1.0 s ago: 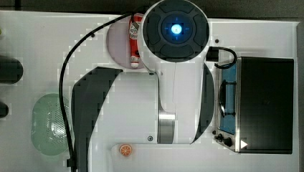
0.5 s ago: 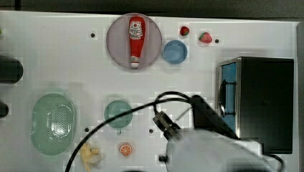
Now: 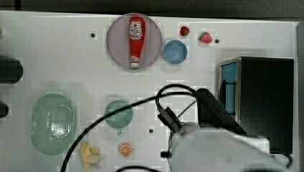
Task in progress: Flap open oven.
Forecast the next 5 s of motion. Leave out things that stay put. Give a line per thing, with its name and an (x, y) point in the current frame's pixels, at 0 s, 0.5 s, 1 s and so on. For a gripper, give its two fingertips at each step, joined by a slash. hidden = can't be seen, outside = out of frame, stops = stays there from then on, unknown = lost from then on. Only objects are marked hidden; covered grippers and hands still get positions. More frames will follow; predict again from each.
blue oven door with black handle: (228, 98) (228, 98) (228, 98) (228, 98) (228, 98) (228, 98) (228, 98) (221, 98) (208, 97) (201, 96) (201, 96)
gripper: (186, 138)/(174, 124) (189, 129)/(181, 121) (223, 116)/(213, 111) (253, 101)/(243, 99) (239, 103)/(231, 102) (237, 102)/(229, 101) (235, 99)/(227, 100) (223, 96)/(216, 96) (195, 95)/(189, 96) (184, 99)/(179, 101) (183, 99)/(179, 100)

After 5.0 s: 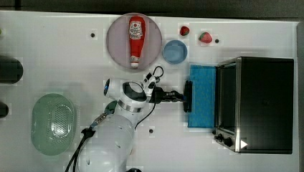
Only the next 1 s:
gripper: (183, 99)/(179, 100) (173, 90)/(167, 89) (162, 73)/(156, 69)

